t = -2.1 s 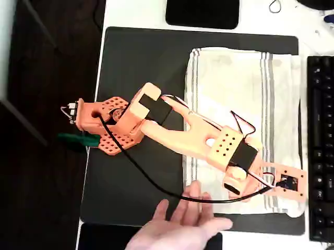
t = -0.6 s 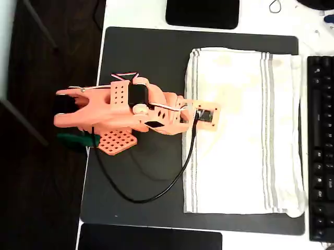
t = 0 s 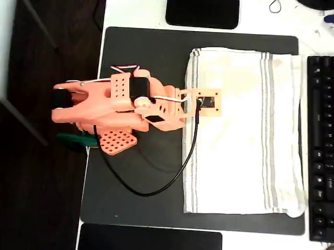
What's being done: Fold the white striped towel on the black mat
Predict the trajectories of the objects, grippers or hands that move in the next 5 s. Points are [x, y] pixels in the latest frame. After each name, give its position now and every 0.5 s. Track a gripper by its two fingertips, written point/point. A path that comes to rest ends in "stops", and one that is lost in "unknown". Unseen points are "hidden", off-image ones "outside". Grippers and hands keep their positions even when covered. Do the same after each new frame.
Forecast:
white striped towel: [244, 132] [244, 132] [244, 132] [244, 132] [244, 132] [244, 132] [245, 140] [249, 156] [249, 159] [249, 159] [248, 162]
orange robot gripper: [195, 119]/[194, 114] [204, 88]/[201, 78] [238, 61]/[235, 49] [239, 60]/[239, 46] [240, 59]/[240, 49] [242, 57]/[242, 52] [255, 114]/[256, 109] [243, 183]/[246, 178] [241, 170]/[247, 166] [241, 138]/[252, 134] [234, 133]/[245, 129]

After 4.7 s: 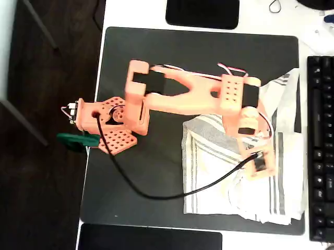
white striped towel: [249, 159] [248, 164] [246, 169] [244, 173] [243, 178] [241, 179] [241, 179] [243, 188] [245, 198] [247, 201] [249, 175]
orange robot gripper: [241, 125]/[254, 121] [230, 139]/[240, 135] [218, 152]/[225, 150] [207, 166]/[211, 164] [192, 197]/[197, 195] [213, 191]/[216, 180] [237, 186]/[239, 172] [240, 186]/[242, 173] [239, 186]/[240, 175] [239, 180]/[240, 171] [244, 149]/[244, 142]

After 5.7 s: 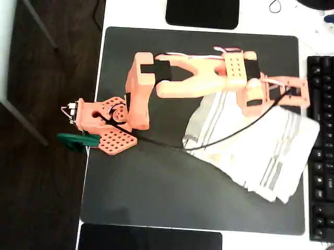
white striped towel: [253, 137] [249, 124] [247, 119] stops
orange robot gripper: [250, 105]/[250, 101] [247, 99]/[246, 88] [229, 118]/[230, 106] [207, 132]/[208, 122] [193, 133]/[194, 124] [189, 133]/[190, 125] [187, 133]/[188, 126] stops

